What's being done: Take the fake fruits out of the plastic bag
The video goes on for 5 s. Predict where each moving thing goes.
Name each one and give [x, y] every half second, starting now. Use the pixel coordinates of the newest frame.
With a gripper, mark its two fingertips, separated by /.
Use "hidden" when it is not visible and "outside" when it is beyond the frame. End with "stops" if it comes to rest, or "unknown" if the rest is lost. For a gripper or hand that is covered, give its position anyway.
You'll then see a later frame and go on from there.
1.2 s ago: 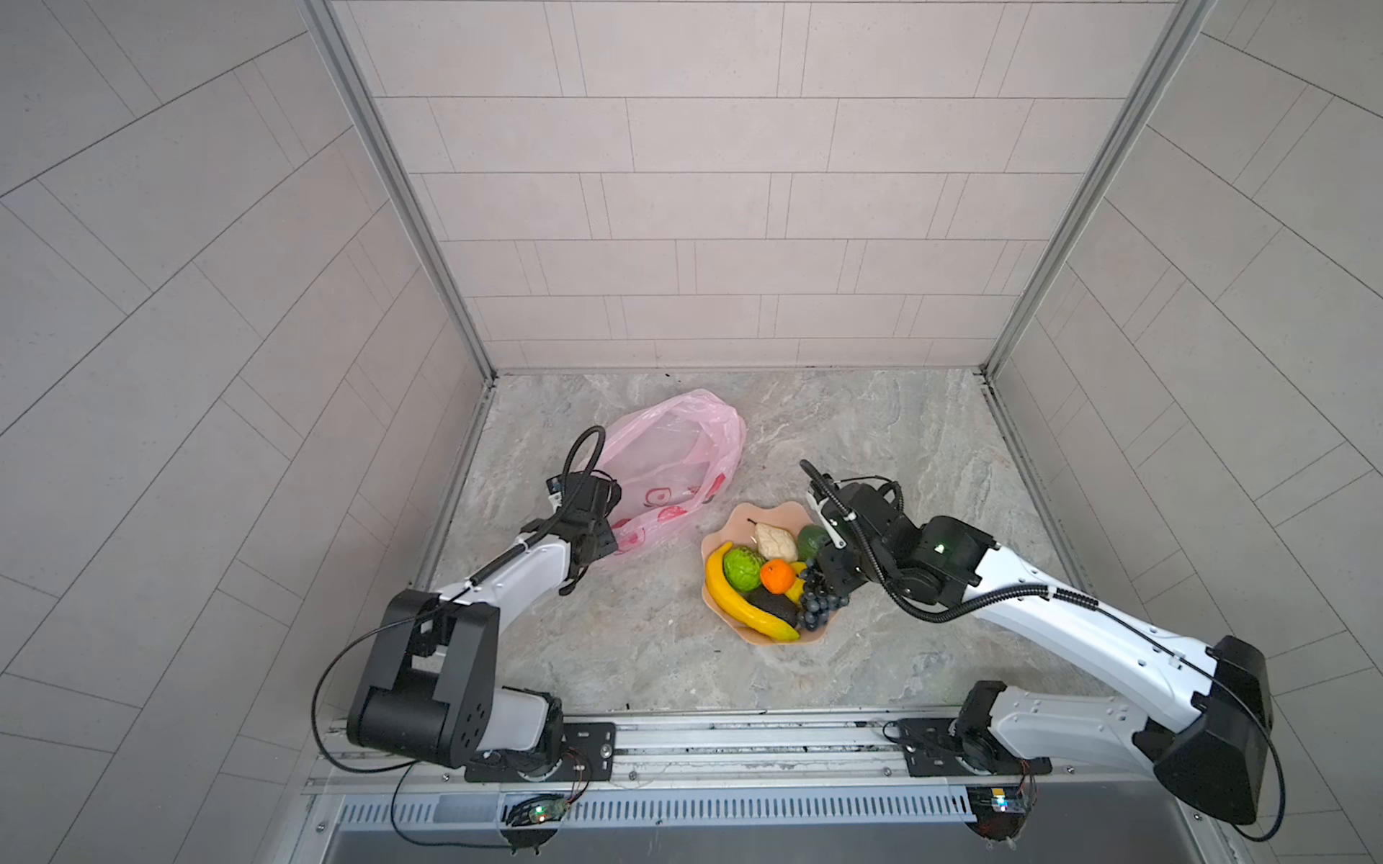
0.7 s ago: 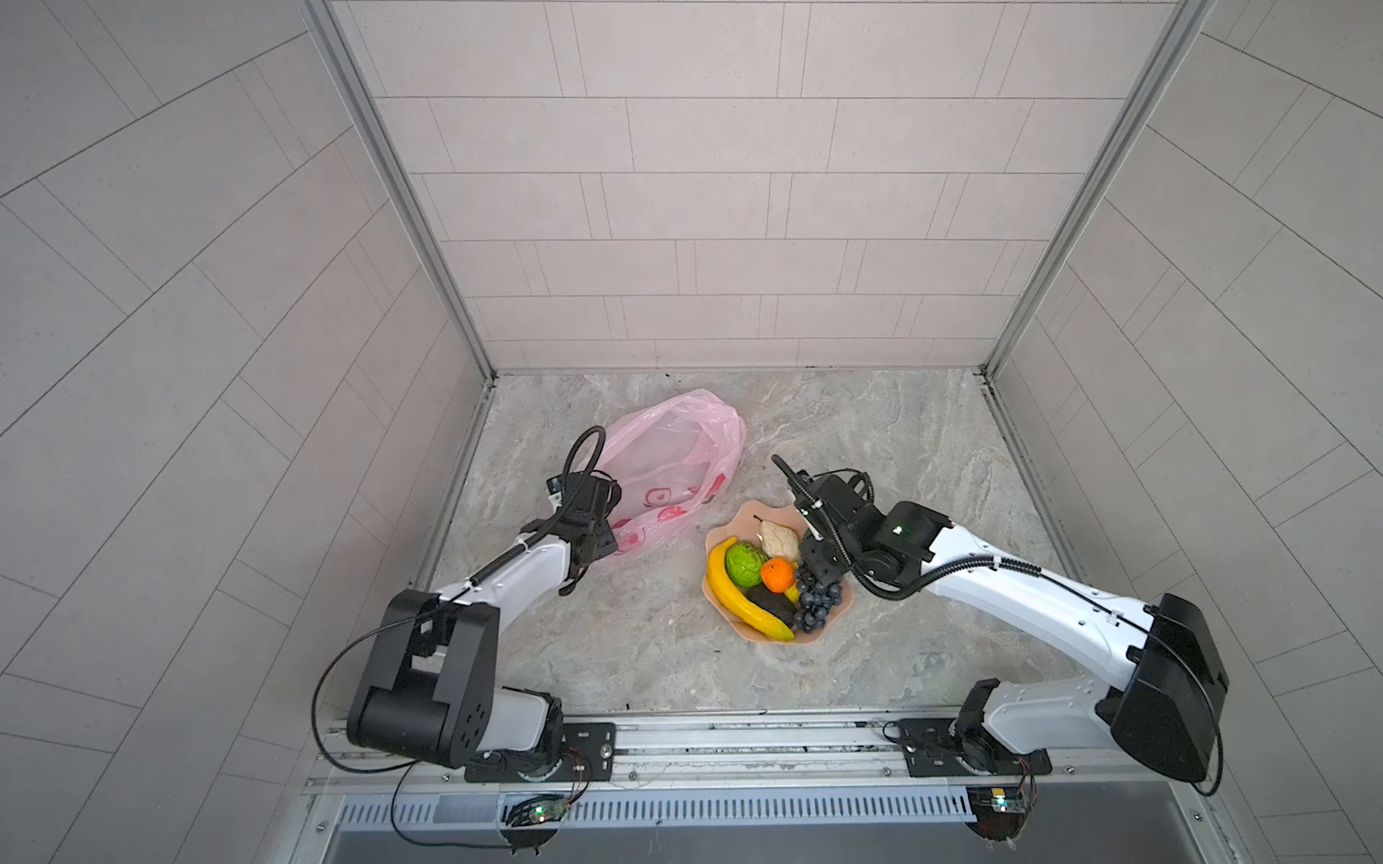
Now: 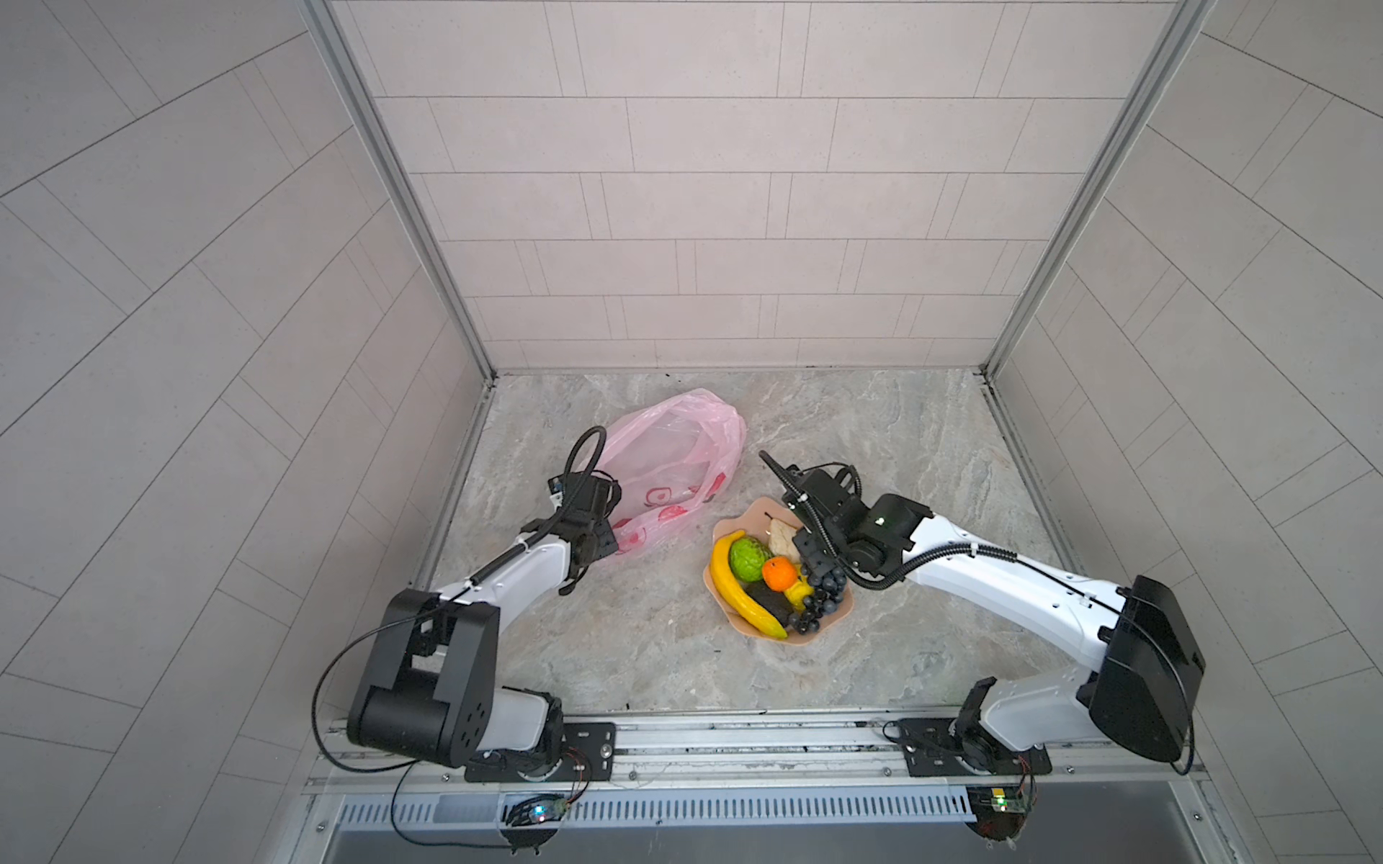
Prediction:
pink plastic bag: [670, 464] [670, 464] [670, 464] [696, 437] [749, 401] [773, 390] stops
peach scalloped bowl: [780, 570] [780, 570] [780, 570] [780, 570] [780, 570] [780, 570] [780, 570] [779, 570] [771, 566] [746, 555] [739, 551]
dark grape bunch: [821, 590] [825, 585] [828, 581] [828, 577] [828, 577] [828, 577] [828, 577] [827, 576] [819, 572] [796, 562] [790, 557]
yellow banana: [739, 592] [739, 592] [739, 592] [739, 592] [739, 592] [739, 592] [739, 592] [738, 591] [730, 587] [707, 575] [700, 572]
bumpy green fruit: [748, 559] [748, 559] [748, 559] [748, 559] [748, 559] [748, 559] [748, 559] [747, 559] [741, 555] [720, 546] [713, 542]
small orange: [778, 572] [778, 572] [778, 572] [778, 572] [778, 572] [778, 572] [778, 572] [777, 572] [771, 570] [748, 558] [741, 555]
beige pear: [784, 540] [784, 540] [784, 540] [784, 540] [784, 540] [784, 540] [784, 540] [784, 540] [778, 536] [756, 525] [750, 523]
dark avocado: [769, 600] [769, 600] [769, 600] [769, 600] [769, 600] [769, 600] [769, 600] [769, 600] [763, 598] [739, 586] [733, 583]
small yellow fruit: [797, 590] [798, 589] [800, 588] [800, 588] [800, 588] [800, 588] [800, 588] [799, 587] [791, 580] [767, 567] [762, 565]
left gripper: [607, 516]/[614, 523] [607, 516]/[614, 523] [607, 516]/[614, 523] [637, 481]/[644, 488] [688, 428]/[693, 435] [701, 406]/[706, 422] [679, 429]/[687, 456] [630, 527]/[650, 551] [624, 527]/[647, 551] stops
right gripper: [804, 557]/[817, 572] [797, 551]/[814, 571] [793, 546]/[813, 572] [838, 535]/[852, 574] [876, 545]/[887, 591] [866, 571]/[872, 613] [837, 594]/[837, 633] [811, 596]/[809, 632] [791, 592]/[789, 624] [771, 579]/[769, 612] [768, 579]/[771, 613]

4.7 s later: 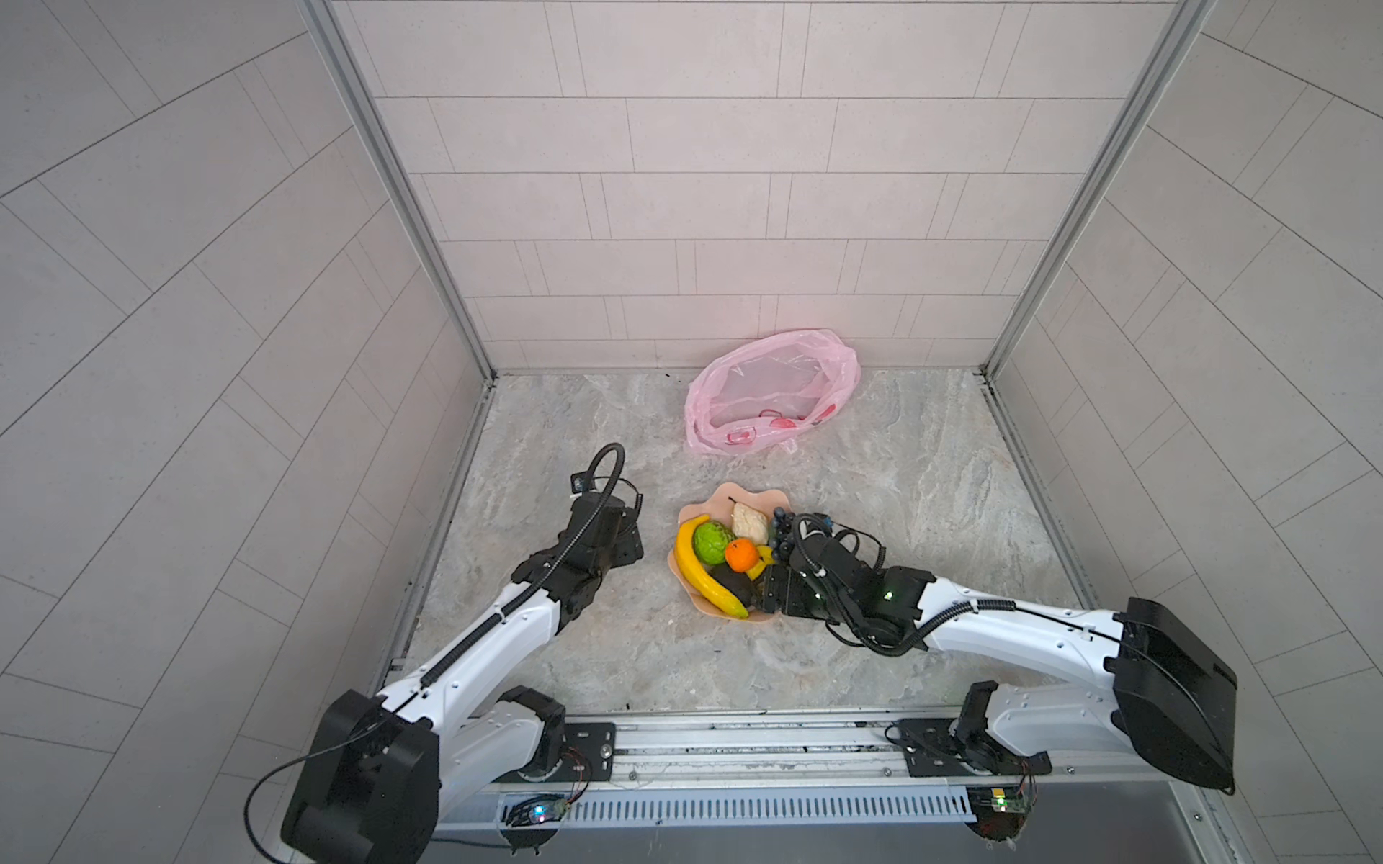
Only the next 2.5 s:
left gripper: [618, 525]/[642, 549] [616, 525]/[642, 549] [598, 521]/[631, 540] [550, 517]/[599, 526] [538, 516]/[585, 525] [546, 495]/[593, 502]
right gripper: [765, 577]/[763, 609] [771, 582]/[777, 617] [816, 568]/[836, 607] [906, 491]/[903, 531] [890, 501]/[892, 538] [888, 501]/[891, 536]

